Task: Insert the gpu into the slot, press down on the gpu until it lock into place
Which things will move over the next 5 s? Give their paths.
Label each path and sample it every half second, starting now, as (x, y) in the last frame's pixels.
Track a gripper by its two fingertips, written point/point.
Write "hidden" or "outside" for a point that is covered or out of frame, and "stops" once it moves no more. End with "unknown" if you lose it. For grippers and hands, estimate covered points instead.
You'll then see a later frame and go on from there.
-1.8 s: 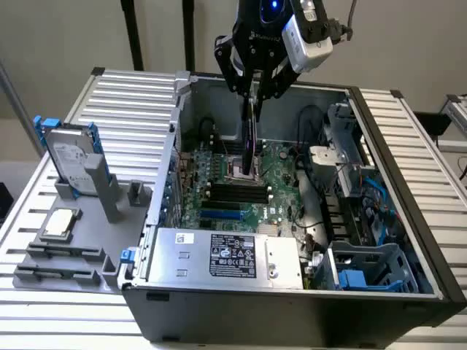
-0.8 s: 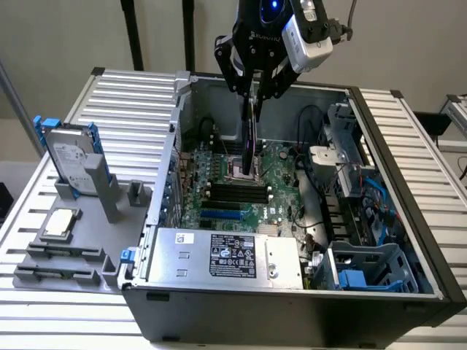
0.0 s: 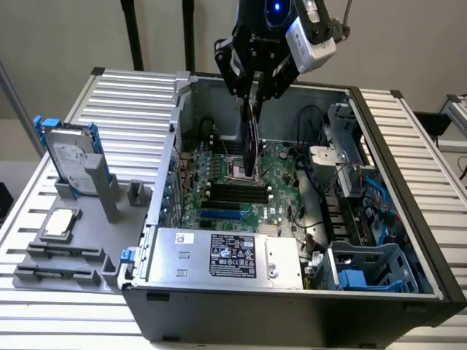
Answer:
graphics card with black heatsink: (250, 134) (249, 136) (248, 137) (247, 137) (246, 138) (245, 139) (244, 140) (243, 142) (241, 144) (240, 145) (239, 147)
black two-finger gripper: (246, 121)/(256, 122) (245, 122)/(256, 122) (245, 124)/(255, 122) (244, 125)/(254, 123) (243, 126)/(253, 124) (242, 128)/(252, 125) (242, 129)/(251, 126) (242, 131)/(251, 128) (242, 133)/(250, 129) stops

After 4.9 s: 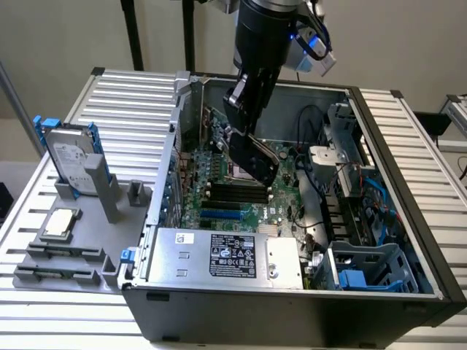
graphics card with black heatsink: (239, 147) (239, 149) (238, 152) (238, 155) (238, 157) (238, 160) (238, 163) (235, 166) (233, 169) (230, 175) (228, 180)
black two-finger gripper: (242, 136)/(249, 131) (242, 139)/(248, 134) (242, 142)/(247, 138) (242, 146)/(246, 141) (243, 149)/(247, 144) (245, 153)/(248, 148) (246, 157)/(249, 151) (243, 160)/(245, 154) (239, 162)/(241, 156) (237, 167)/(238, 162) (235, 173)/(237, 167)

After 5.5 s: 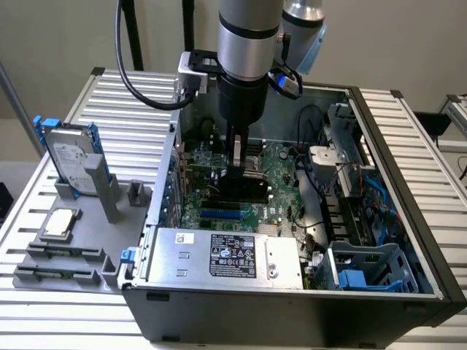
graphics card with black heatsink: (227, 183) (227, 183) (227, 184) (226, 186) (225, 188) (224, 190) (223, 191) stops
black two-finger gripper: (234, 177)/(236, 171) (234, 177)/(236, 171) (234, 178)/(235, 172) (233, 181)/(234, 175) (232, 184)/(232, 178) (230, 186)/(231, 180) (229, 188)/(230, 182) stops

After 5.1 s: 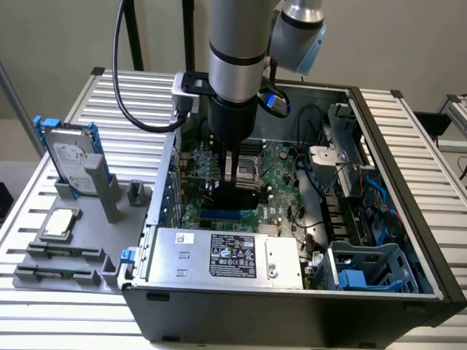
black two-finger gripper: (226, 190)/(227, 184) (226, 192)/(227, 186) (226, 193)/(226, 188) (225, 195)/(226, 189) (225, 196)/(226, 190) (225, 197)/(225, 191) stops

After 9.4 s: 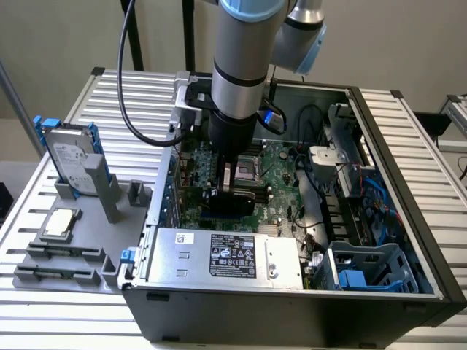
black two-finger gripper: (225, 200)/(225, 194) (225, 200)/(225, 194) (225, 200)/(225, 194) (225, 201)/(225, 195) (225, 201)/(225, 195) (224, 199)/(225, 187) (223, 192)/(225, 179) (223, 182)/(224, 170) (221, 181)/(223, 171) (221, 183)/(222, 176) (221, 186)/(221, 181)

